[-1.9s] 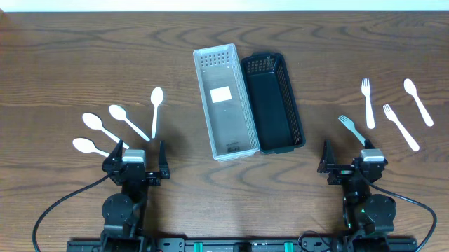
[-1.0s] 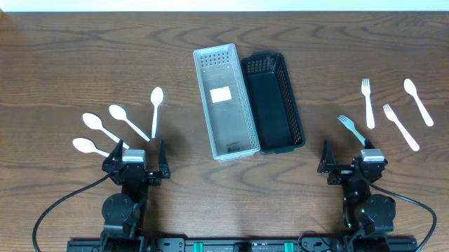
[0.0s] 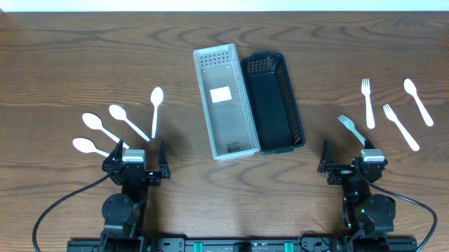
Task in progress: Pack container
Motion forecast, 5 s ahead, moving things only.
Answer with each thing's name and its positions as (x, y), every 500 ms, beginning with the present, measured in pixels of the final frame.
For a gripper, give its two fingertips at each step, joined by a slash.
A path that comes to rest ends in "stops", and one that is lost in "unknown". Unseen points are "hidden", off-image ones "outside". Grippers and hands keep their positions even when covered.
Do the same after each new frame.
robot's left gripper: (122, 142)/(160, 143) (121, 140)/(158, 138) (118, 121)/(157, 117) (118, 118)/(158, 114) stops
robot's right gripper: (326, 140)/(364, 140) (318, 133)/(354, 130) (307, 92)/(343, 84) (278, 94)/(278, 94) (268, 126)/(268, 126) (256, 135)/(256, 135) (249, 130)/(249, 130) (268, 80)/(290, 73) (355, 106)/(390, 96) (344, 124)/(369, 115) (338, 124)/(359, 116)

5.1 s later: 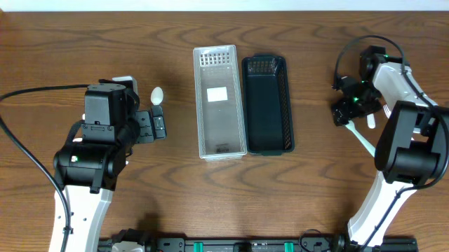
light blue plastic fork: (358, 136) (358, 136) (358, 136) (356, 139) (354, 140) (351, 132) (293, 76) (269, 106) (265, 110) stops
robot's right gripper: (335, 124)/(357, 115) (334, 129)/(356, 119) (337, 129)/(354, 123) (341, 126)/(349, 123) (342, 124)/(348, 122) (340, 112)/(347, 110) (282, 54)/(289, 52) (264, 85)/(271, 84) (260, 66)/(282, 62) (364, 40)/(402, 47) (353, 82)/(387, 86)

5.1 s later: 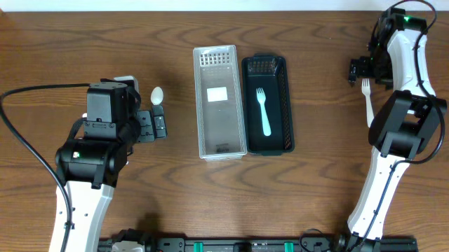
white plastic fork: (368, 103) (368, 103) (368, 103) (367, 103) (367, 104) (351, 69) (312, 65) (265, 96) (263, 106) stops
robot's right gripper: (352, 85)/(386, 89) (344, 101)/(375, 104) (347, 101)/(377, 105) (361, 103)/(371, 105) (364, 104)/(367, 104) (359, 95)/(361, 96) (294, 54)/(297, 54) (261, 98)/(264, 98) (254, 95)/(279, 87) (354, 53)/(393, 49) (398, 94)/(433, 103)

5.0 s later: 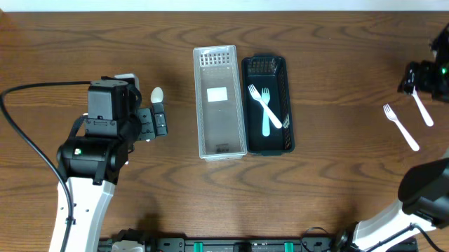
robot's right gripper: (399, 90)/(434, 99) (402, 115)/(440, 119) (391, 119)/(422, 110) (385, 128)/(412, 118) (390, 131)/(418, 119) (387, 136)/(413, 125) (382, 136)/(411, 127) (389, 135)/(411, 130) (394, 135)/(407, 132) (393, 132)/(399, 130) (392, 130)/(396, 129)

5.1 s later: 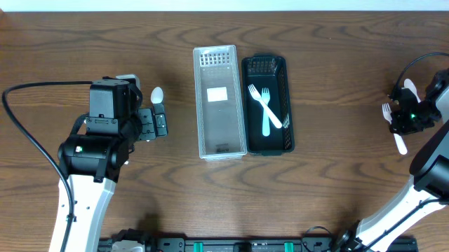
white plastic fork: (394, 128) (389, 118) (345, 81) (289, 85) (269, 102) (266, 106) stops
white plastic spoon: (418, 102) (418, 102) (418, 102) (418, 102) (418, 102) (418, 102) (418, 102) (418, 102) (414, 103) (409, 104) (405, 105)
robot's right gripper: (393, 130)/(396, 129) (387, 125)/(390, 125) (354, 64)/(357, 64) (275, 81)/(278, 80) (258, 98)/(279, 95) (316, 31)/(355, 22) (417, 65)/outside (396, 95)/(427, 93) (391, 101)/(418, 101) (399, 103)/(411, 103) (401, 104)/(407, 104)

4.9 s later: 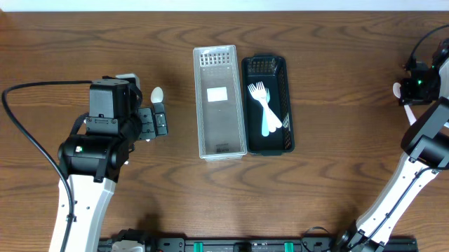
white plastic spoon: (405, 105) (405, 106) (386, 90) (324, 101) (263, 112) (253, 122) stops
robot's left gripper: (120, 116)/(159, 112) (120, 115)/(159, 112) (120, 115)/(159, 112) (120, 116)/(159, 112) (120, 120)/(159, 117) (119, 116)/(158, 112) (116, 89)/(152, 83) (128, 103)/(159, 101) (133, 111)/(163, 110) (134, 118)/(164, 116) (143, 115)/(155, 113)
robot's right gripper: (401, 104)/(407, 104) (403, 104)/(405, 104) (381, 80)/(383, 80) (273, 61)/(275, 61) (258, 107)/(262, 106) (256, 78)/(285, 72) (352, 55)/(393, 63) (347, 71)/(386, 79) stops

